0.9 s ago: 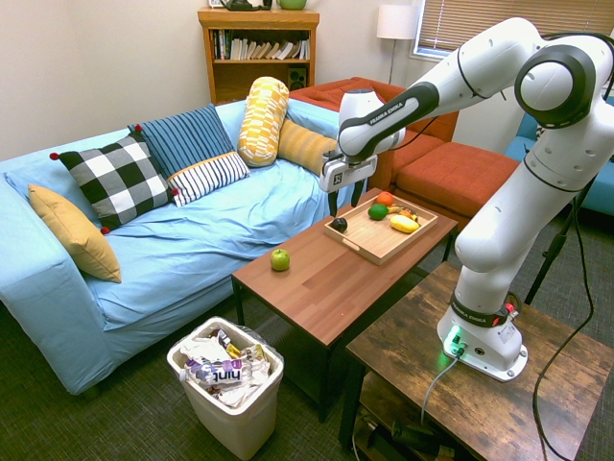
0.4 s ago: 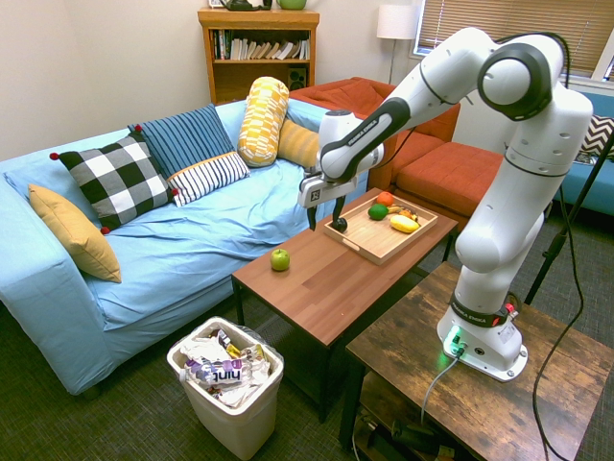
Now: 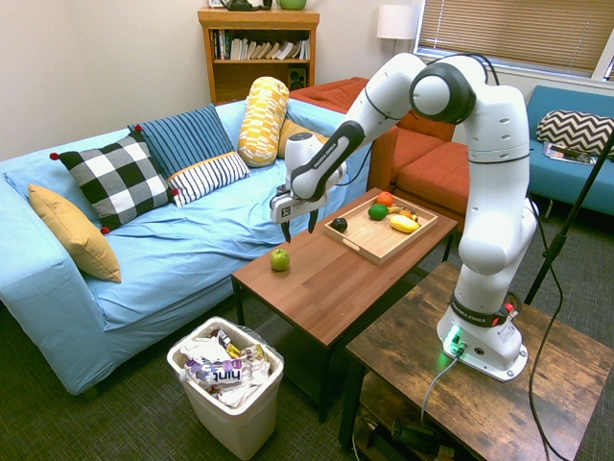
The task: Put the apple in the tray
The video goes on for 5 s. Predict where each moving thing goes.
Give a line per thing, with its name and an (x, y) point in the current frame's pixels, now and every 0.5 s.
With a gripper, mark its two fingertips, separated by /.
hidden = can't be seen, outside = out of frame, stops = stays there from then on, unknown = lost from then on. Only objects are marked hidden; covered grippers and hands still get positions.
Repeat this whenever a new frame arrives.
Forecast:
green apple: (279, 260) (279, 260) (279, 260) (279, 260) (287, 251) (316, 216) (351, 202) (372, 214) (374, 228) stops
robot gripper: (289, 242)/(310, 232) (275, 249)/(297, 239) (272, 262)/(292, 253) (272, 266)/(291, 258) (279, 257)/(296, 249) (307, 221)/(325, 216) (342, 206)/(361, 202) (363, 218)/(382, 216) (365, 230)/(383, 229) stops

